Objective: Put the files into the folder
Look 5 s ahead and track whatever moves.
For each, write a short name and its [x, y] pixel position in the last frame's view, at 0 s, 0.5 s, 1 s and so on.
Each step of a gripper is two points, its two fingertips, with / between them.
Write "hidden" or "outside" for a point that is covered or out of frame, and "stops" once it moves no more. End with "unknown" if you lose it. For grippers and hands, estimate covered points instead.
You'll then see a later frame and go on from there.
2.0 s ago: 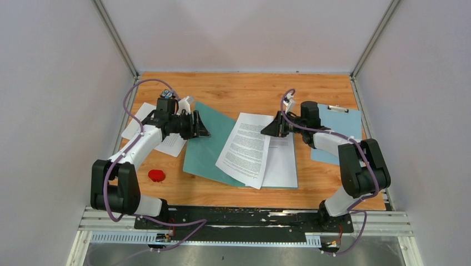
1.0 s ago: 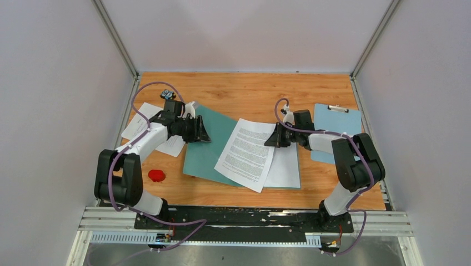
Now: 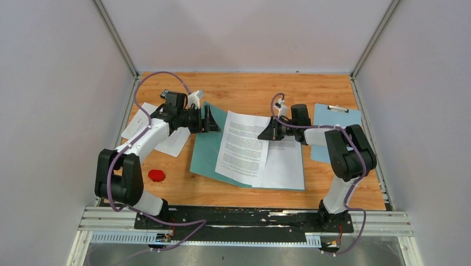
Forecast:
white sheet with dense text: [244, 148] [241, 148] [236, 148] [231, 147] [228, 146] [226, 146] [224, 146] [224, 145] [222, 144] [220, 147] [219, 148]
robot's right gripper: [258, 136]/[259, 136] [256, 135]/[256, 135] [249, 137]/[249, 137] [244, 134]/[244, 134] [242, 137]/[242, 137] [238, 137]/[238, 137] [236, 136]/[236, 137] [240, 135]/[240, 135] [234, 133]/[235, 133] stops

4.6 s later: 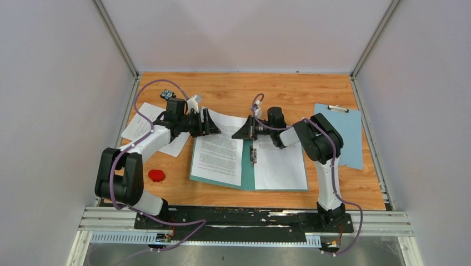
green folder: [249, 154] [250, 154] [250, 154] [247, 154] [242, 152] [242, 151] [247, 150] [252, 152] [257, 155] stops
white sheet with short text block: [280, 157] [281, 158] [281, 159] [276, 159] [267, 158] [261, 158] stops
robot's left gripper: [211, 134]/[221, 132] [212, 134]/[220, 132] [212, 134]/[216, 133] [211, 133]/[211, 133] [206, 124]/[206, 124] [216, 120]/[221, 118] [233, 115]/[237, 112] [241, 108]/[249, 106] [215, 115]/[231, 116] [193, 136]/[212, 140] [185, 135]/[205, 139]
robot's right gripper: [232, 136]/[232, 136] [231, 135]/[232, 135] [236, 133]/[239, 136] [247, 129]/[256, 132] [266, 140]/[279, 140] [274, 153]/[286, 153] [273, 149]/[285, 150] [282, 130]/[297, 131] [280, 138]/[296, 137] [256, 188]/[266, 175] [251, 195]/[261, 179]

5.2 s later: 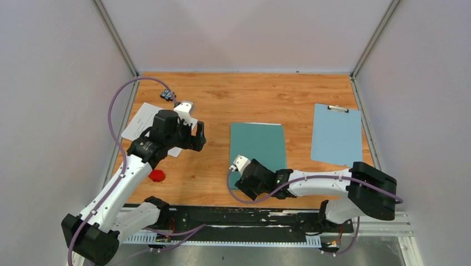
green folder: [258, 156] [266, 129] [267, 117] stops
white sheet with short text block: [261, 154] [267, 128] [269, 116] stops
light blue clipboard: [337, 136] [337, 136] [337, 136] [337, 136] [337, 136] [337, 136] [337, 137] [344, 143] [319, 155] [284, 158] [269, 157]
robot's left gripper: [186, 135]/[205, 140] [183, 134]/[202, 139] [183, 135]/[203, 139] [183, 134]/[203, 139] [183, 134]/[203, 139] [183, 134]/[202, 139] [182, 134]/[202, 139] [180, 136]/[200, 140] [175, 136]/[195, 135] [169, 160]/[180, 148] [171, 159]/[178, 146]
robot's right gripper: [248, 189]/[258, 175] [257, 158]/[268, 151] [262, 137]/[274, 133] [303, 115]/[309, 120] [332, 112]/[334, 118] [340, 109]/[341, 114] [341, 111]/[342, 113] [333, 121]/[333, 121] [294, 133]/[294, 133] [254, 146]/[254, 147] [237, 150]/[238, 150]

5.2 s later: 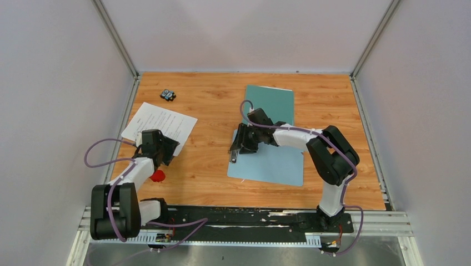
robot's left gripper: [172, 155]/[177, 143] [174, 151]/[174, 151] [169, 144]/[170, 140] [146, 136]/[150, 130] [154, 142]/[159, 136] [177, 142]/[182, 137] [143, 125]/[149, 120] [141, 137]/[147, 131] [144, 142]/[151, 137] stops
robot's right gripper: [231, 149]/[239, 152] [225, 141]/[236, 144] [206, 138]/[216, 141] [200, 137]/[212, 140] [199, 127]/[212, 130] [204, 123]/[216, 126] [202, 125]/[213, 128] [194, 131]/[205, 135] [191, 131]/[202, 137] [190, 130]/[199, 135] [194, 132]/[195, 133]

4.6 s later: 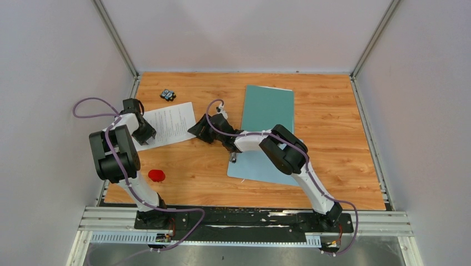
white sheet with sparse text: [165, 126] [166, 126] [198, 122] [257, 142] [278, 155] [278, 157] [276, 158] [270, 159] [261, 159] [261, 155] [260, 154]
light blue clipboard: [266, 157] [266, 157] [266, 157] [266, 157] [266, 157] [266, 157] [266, 157] [261, 164] [247, 164] [247, 162] [247, 160]
robot's left gripper: [147, 143]/[153, 138] [149, 142]/[156, 136] [161, 120]/[174, 112] [193, 120]/[207, 117] [218, 133]/[231, 134] [226, 142]/[239, 145] [226, 146]/[239, 150] [231, 147]/[235, 148] [217, 150]/[219, 151] stops
robot's right gripper: [190, 130]/[197, 135] [196, 131]/[197, 131] [226, 122]/[226, 122] [284, 143]/[285, 143] [308, 163]/[309, 163] [302, 168]/[304, 169] [302, 168]/[303, 169] [299, 168]/[302, 170] [290, 168]/[301, 173] [282, 152]/[298, 156] [285, 146]/[294, 149]

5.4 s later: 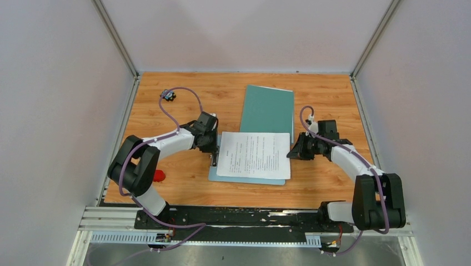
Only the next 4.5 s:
white sheet with sparse text: [255, 155] [256, 156] [257, 156] [255, 158] [253, 158] [259, 160] [257, 161] [254, 162] [252, 162] [249, 163]
robot's right gripper: [287, 155]/[288, 156] [288, 156]/[294, 158] [264, 142]/[274, 141] [236, 158]/[245, 153] [233, 158]/[242, 153] [241, 159]/[250, 155] [236, 159]/[245, 156] [234, 156]/[243, 154] [233, 154]/[242, 154] [231, 157]/[240, 158]

